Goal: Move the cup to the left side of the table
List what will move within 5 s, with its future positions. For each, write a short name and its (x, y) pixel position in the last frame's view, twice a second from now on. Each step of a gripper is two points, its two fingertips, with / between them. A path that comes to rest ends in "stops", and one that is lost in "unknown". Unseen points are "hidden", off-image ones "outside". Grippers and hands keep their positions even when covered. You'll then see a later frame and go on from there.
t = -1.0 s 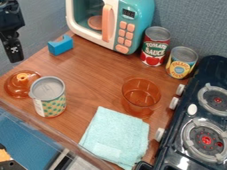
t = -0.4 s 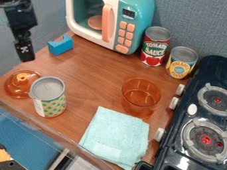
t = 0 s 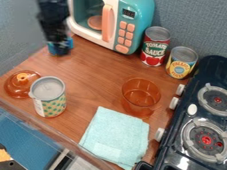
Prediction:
transparent orange cup: (141, 97) (141, 97) (141, 97) (141, 97) (141, 96) (141, 95) (137, 90) (122, 79) (89, 62) (64, 56) (60, 59)
black robot gripper: (63, 54)/(51, 40) (106, 75)/(93, 56) (126, 91)/(118, 71) (133, 104)/(131, 84) (137, 113)/(139, 95) (135, 113)/(136, 104) (130, 107)/(131, 100) (116, 96)/(116, 89) (85, 78)/(85, 72) (62, 72)/(62, 66) (60, 75)/(60, 69)

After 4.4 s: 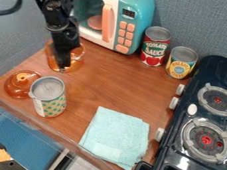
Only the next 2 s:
transparent orange cup: (65, 55) (61, 58) (57, 61) (57, 63) (57, 64)
black robot gripper: (63, 71)/(62, 65) (61, 75)/(60, 68) (59, 78)/(58, 71) (58, 80)/(57, 72) (53, 80)/(51, 67)

